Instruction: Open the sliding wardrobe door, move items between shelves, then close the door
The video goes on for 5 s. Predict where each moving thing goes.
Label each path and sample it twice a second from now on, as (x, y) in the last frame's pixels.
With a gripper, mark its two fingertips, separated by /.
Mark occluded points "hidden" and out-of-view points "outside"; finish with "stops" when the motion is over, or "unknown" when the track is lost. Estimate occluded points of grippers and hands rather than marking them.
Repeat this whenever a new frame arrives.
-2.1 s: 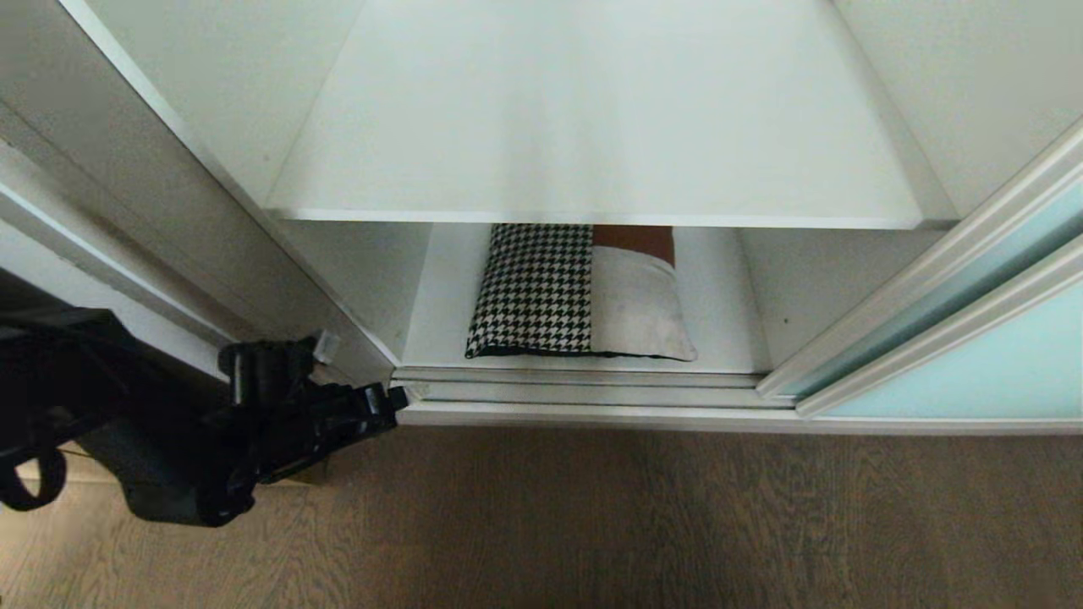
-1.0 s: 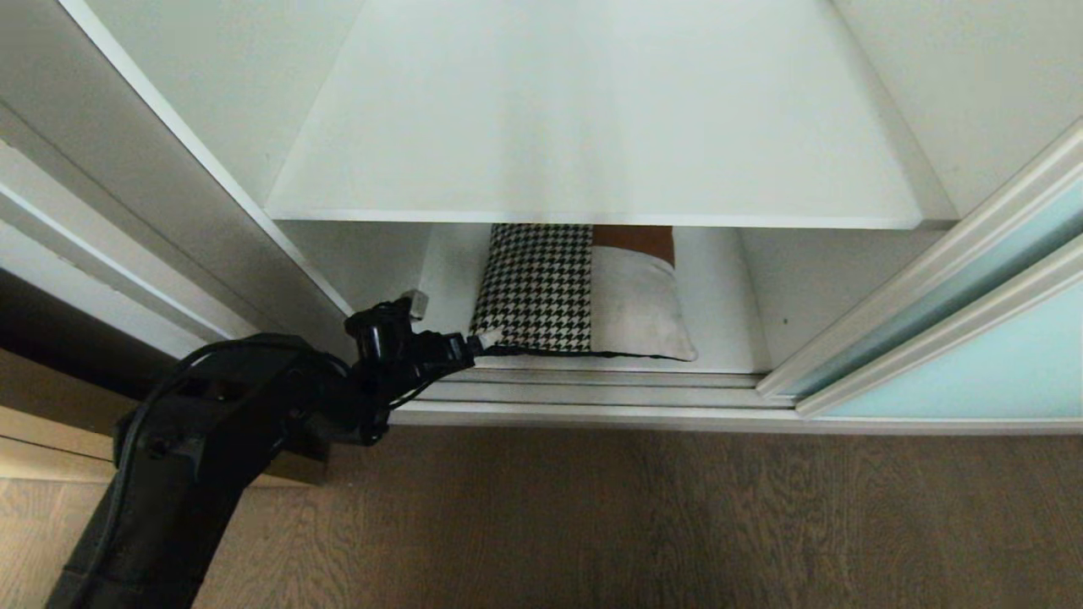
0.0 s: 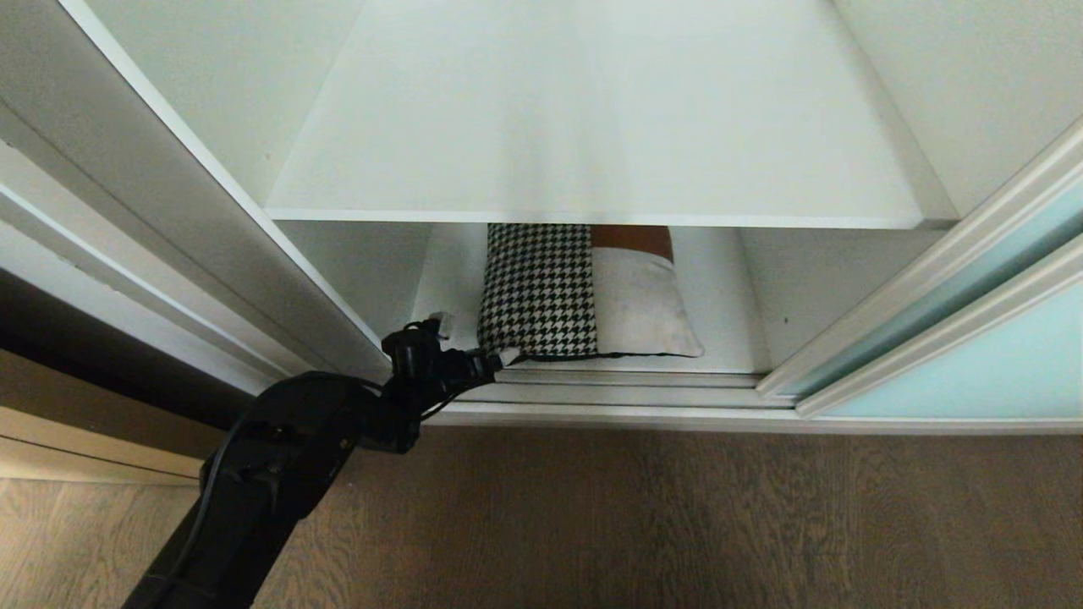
robot's left gripper: (479, 348)/(516, 347) (477, 357)/(513, 354) (480, 352)/(511, 350) (492, 348)/(497, 348) (493, 354)/(494, 354) (476, 354)/(477, 354) (470, 360)/(471, 360) (471, 358)/(471, 358) (471, 358)/(472, 357) (472, 356)/(473, 356) (480, 359)/(481, 358)
robot's right gripper: outside outside outside outside outside outside outside outside (904, 436)/(905, 436) (786, 432)/(787, 432) (704, 426)/(714, 431)

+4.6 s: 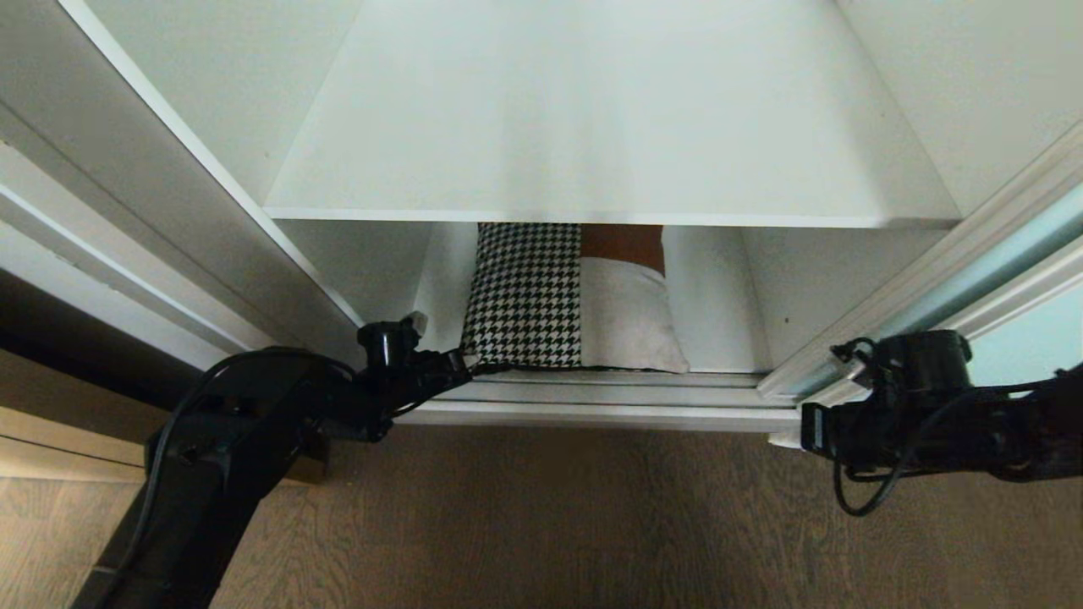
houndstooth patchwork pillow: (570, 293) (573, 291) (575, 289) (575, 289) (575, 289) (575, 290) (575, 291) (579, 300) (585, 312) (588, 326) (589, 346)
robot's left gripper: (472, 356)/(473, 356) (482, 359)/(483, 359) (485, 359)/(486, 359) (485, 362)/(486, 362) (483, 361)/(484, 361) (482, 363)/(483, 363) (482, 361)/(483, 361) (483, 362)/(484, 362) (482, 368)/(483, 368) (472, 365)/(473, 365) (470, 332)/(471, 332)
robot's right gripper: (771, 432)/(772, 433) (688, 425)/(705, 432) (653, 401)/(686, 413) (645, 354)/(680, 371) (657, 335)/(690, 352) (665, 321)/(698, 338) (673, 332)/(691, 342) (677, 342)/(679, 343) (675, 365)/(677, 366) (683, 371)/(685, 372) (686, 349)/(687, 351)

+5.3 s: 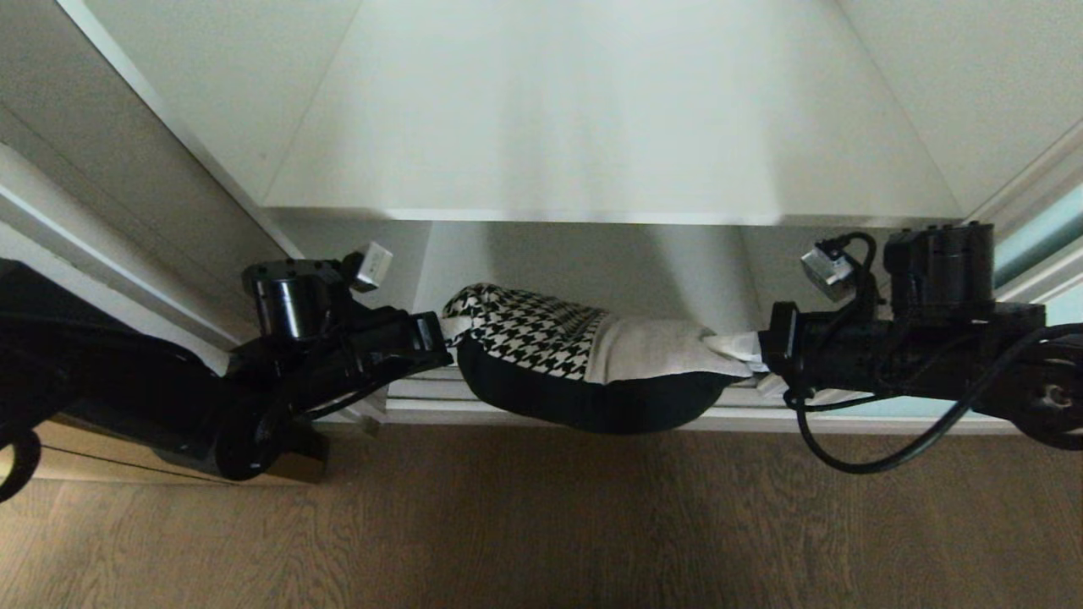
houndstooth patchwork pillow: (591, 359) (605, 371) (631, 362) (669, 389) (690, 407) (693, 412) (693, 415) (694, 418) (690, 425) (690, 426) (690, 435)
robot's left gripper: (466, 316)/(467, 316) (448, 303)/(449, 303) (401, 265)/(402, 265) (388, 311)/(388, 311) (395, 315)/(396, 315) (399, 317)/(400, 316) (413, 336)/(414, 336) (410, 331)/(411, 331) (404, 324)/(405, 324) (399, 312)/(400, 312) (395, 309)/(396, 309)
robot's right gripper: (703, 340)/(704, 342) (753, 338)/(755, 341) (836, 320)/(837, 323) (898, 326)/(898, 331) (929, 327)/(928, 332) (940, 329)/(939, 335) (925, 334)/(924, 339) (916, 337)/(915, 342) (915, 342)/(914, 347) (921, 342)/(920, 347) (927, 339)/(925, 344)

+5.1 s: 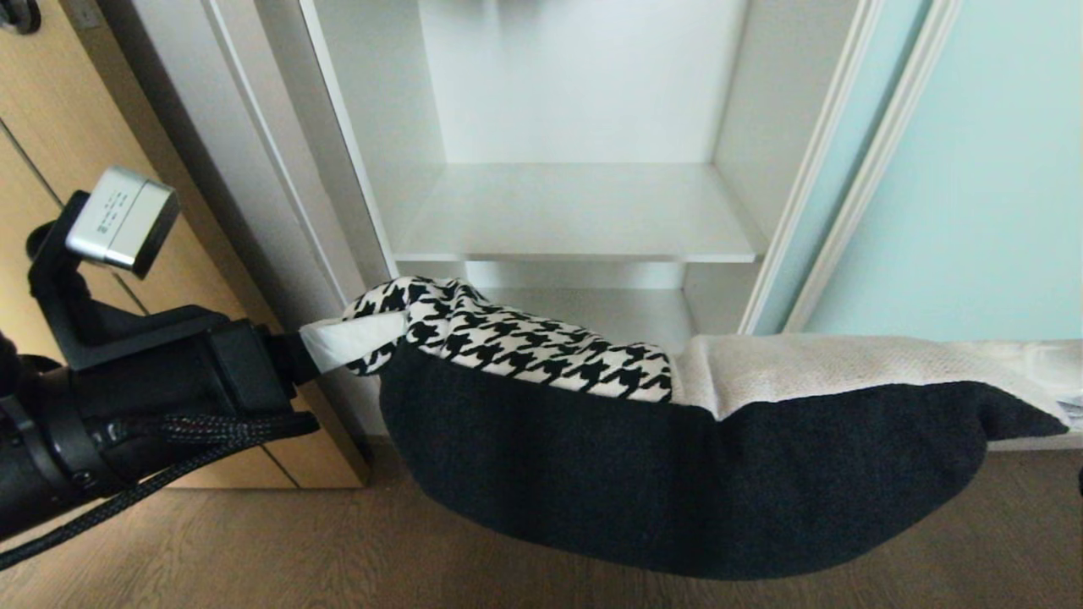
houndstooth patchwork pillow: (690, 436) (690, 446) (690, 453) (689, 460) (686, 466) (682, 467) (682, 468) (683, 471) (685, 449) (647, 360) (609, 279)
robot's left gripper: (395, 309)/(396, 309) (396, 313)/(397, 313) (398, 317)/(399, 317) (393, 317)/(394, 317) (394, 327)/(395, 327) (395, 326)/(396, 326) (396, 328)/(397, 328) (399, 332)/(400, 332) (397, 323)/(398, 323) (426, 226)/(428, 226) (449, 167)/(450, 167)
robot's right gripper: (927, 339)/(925, 344) (923, 341)/(922, 346) (920, 340)/(919, 345) (918, 341)/(917, 346) (918, 319)/(916, 324) (904, 326)/(902, 331) (899, 331)/(898, 336) (895, 333)/(894, 338) (909, 296)/(907, 301) (836, 226)/(836, 231) (765, 111)/(766, 116)

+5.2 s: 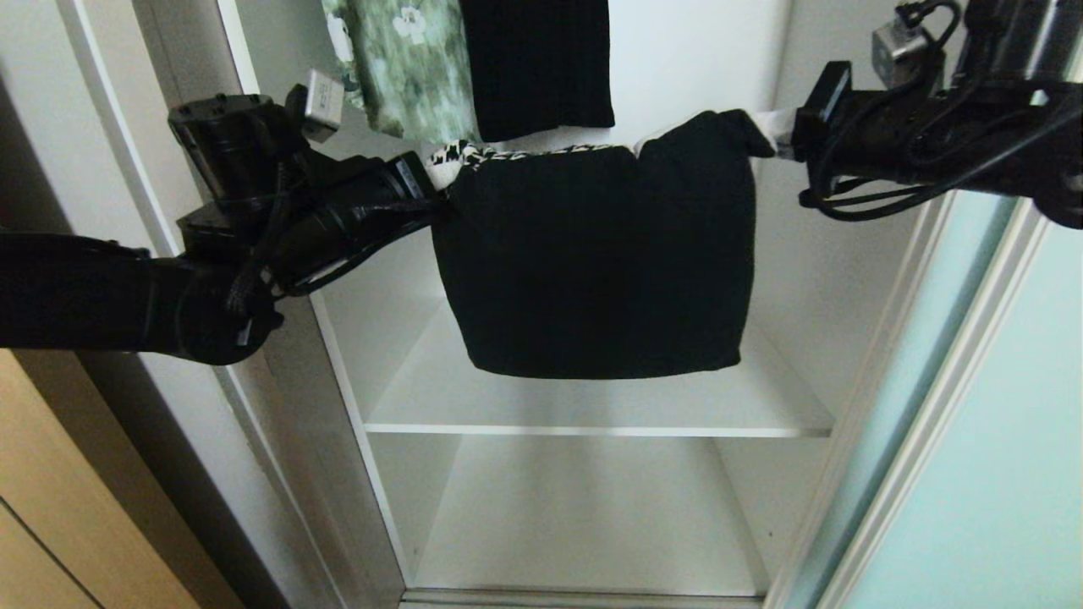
houndstooth patchwork pillow: (597, 252) (583, 305) (584, 336) (579, 328) (573, 321) stops
robot's left gripper: (451, 164)/(451, 164) (470, 256)/(471, 256) (478, 351)/(479, 351) (466, 333)/(467, 333) (464, 340)/(464, 339) (451, 342)/(476, 333) (438, 335)/(478, 322) (433, 315)/(460, 307) (339, 292)/(341, 292) (153, 405)/(155, 405) (10, 535)/(13, 535)
robot's right gripper: (733, 119)/(734, 123) (685, 246)/(686, 248) (690, 320)/(691, 322) (683, 319)/(684, 321) (673, 331)/(674, 333) (661, 328)/(676, 341) (664, 321)/(690, 346) (688, 333)/(707, 350) (784, 365)/(785, 366) (899, 458)/(900, 458) (1040, 594)/(1041, 594)

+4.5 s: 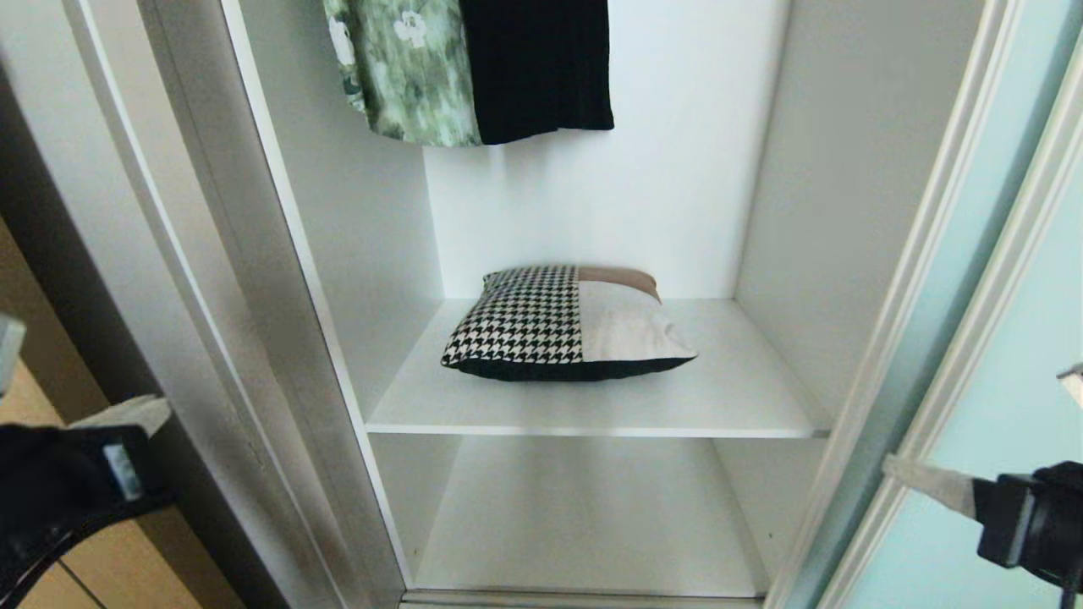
robot's left gripper: (163, 394)/(165, 394) (19, 527)/(21, 527) outside outside outside outside stops
robot's right gripper: (890, 450)/(891, 450) (1031, 583)/(1032, 583) outside outside outside outside outside outside outside outside outside

